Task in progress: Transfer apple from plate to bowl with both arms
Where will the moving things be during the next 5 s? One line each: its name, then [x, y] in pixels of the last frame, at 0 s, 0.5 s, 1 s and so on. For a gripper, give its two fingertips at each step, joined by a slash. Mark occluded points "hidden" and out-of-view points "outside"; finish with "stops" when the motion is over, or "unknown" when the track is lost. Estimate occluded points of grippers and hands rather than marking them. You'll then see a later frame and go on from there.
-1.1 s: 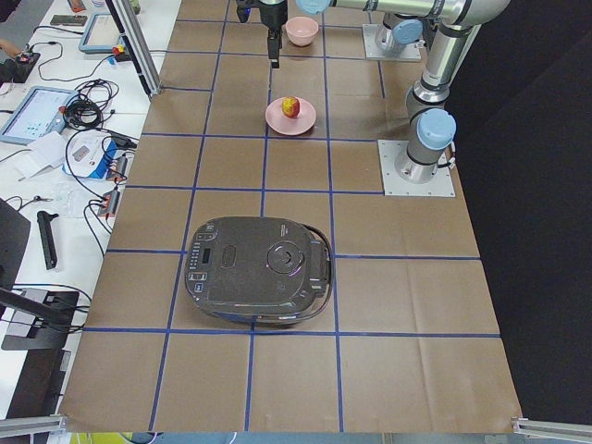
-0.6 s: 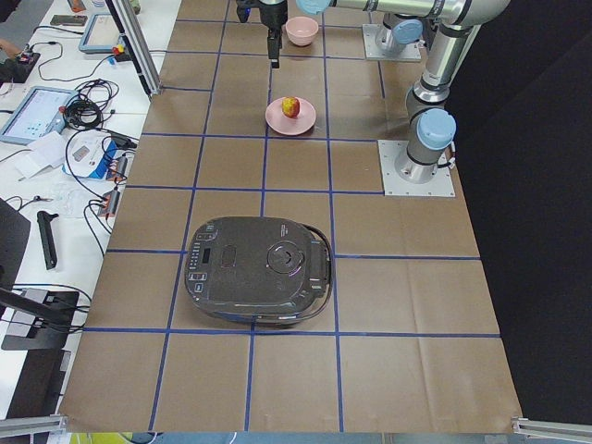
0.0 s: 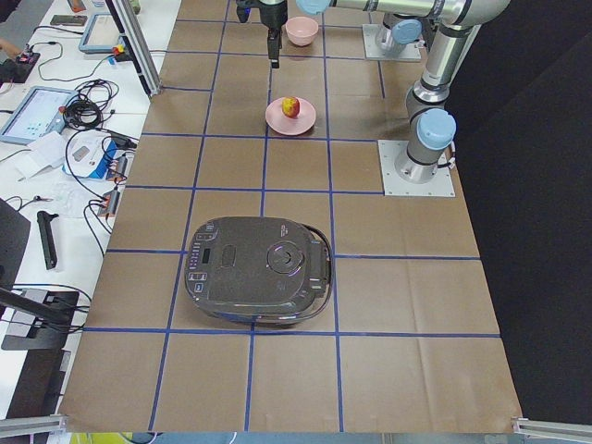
pink bowl: [302, 31] [302, 31] [302, 31] [300, 31] [297, 33] [292, 37] [289, 42] [289, 51] [289, 59] [290, 64] [290, 64]
robot's left gripper: [276, 68]/[279, 50] [276, 68]/[279, 50] [276, 68]/[279, 50] [276, 68]/[279, 50] [276, 68]/[279, 50] [276, 69]/[278, 51] [280, 71]/[283, 54] [285, 77]/[287, 62] [288, 98]/[294, 84] [285, 104]/[298, 94] [283, 106]/[299, 98]
robot's right gripper: outside [283, 7]/outside [289, 21]/[290, 9] [294, 27]/[294, 15] [296, 25]/[297, 23] [294, 23]/[294, 22] [293, 37]/[293, 37] [296, 51]/[296, 51] [292, 52]/[295, 47] [275, 25]/[281, 14] outside

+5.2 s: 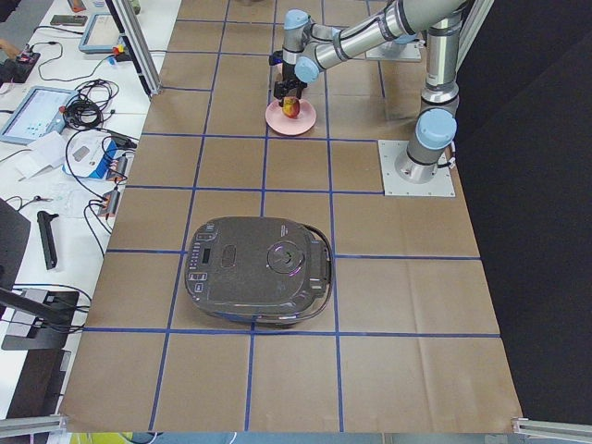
red-yellow apple: [290, 107] [290, 100] [289, 93] [289, 82] [289, 66] [289, 55] [289, 59] [289, 64] stops
robot's left gripper: [282, 107]/[298, 100] [280, 108]/[297, 102] [283, 103]/[294, 98] [277, 78]/[282, 69] [285, 60]/[283, 50] [288, 60]/[283, 49] [288, 56]/[282, 40] [285, 50]/[282, 34] [289, 56]/[291, 37] [289, 65]/[294, 47] [288, 66]/[292, 48]

